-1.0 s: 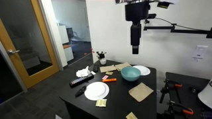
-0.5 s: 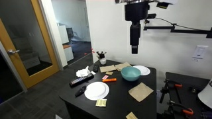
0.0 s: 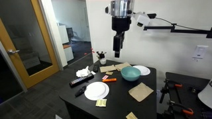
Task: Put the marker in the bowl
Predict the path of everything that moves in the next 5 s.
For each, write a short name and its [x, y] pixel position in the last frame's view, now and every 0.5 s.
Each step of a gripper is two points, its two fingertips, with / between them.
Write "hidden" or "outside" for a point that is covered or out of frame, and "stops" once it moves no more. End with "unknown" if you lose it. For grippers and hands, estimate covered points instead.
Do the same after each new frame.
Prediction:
gripper: [120, 48]/[117, 56] [112, 57]/[111, 64] [112, 62]/[111, 68] [114, 65]/[114, 71] [114, 65]/[113, 71] [113, 66]/[112, 72] [113, 70]/[112, 76] [111, 71]/[111, 77] [109, 72]/[109, 79] [109, 74]/[109, 80] [108, 77]/[108, 82]

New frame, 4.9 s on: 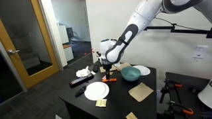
orange marker: [109, 80] [109, 80] [110, 76] [115, 69] [123, 66] [130, 63] [134, 64] [135, 67] [133, 69] [131, 70] [128, 75]
gripper: [108, 76]/[108, 82] [108, 79]/[108, 81] [109, 77]/[109, 79] [112, 66]/[112, 67] [119, 60]/[119, 61] [130, 61]/[129, 62] [133, 65]/[132, 66] [134, 67]/[133, 68] [132, 68]/[131, 70] [130, 68]/[129, 69] [129, 66]/[125, 69]

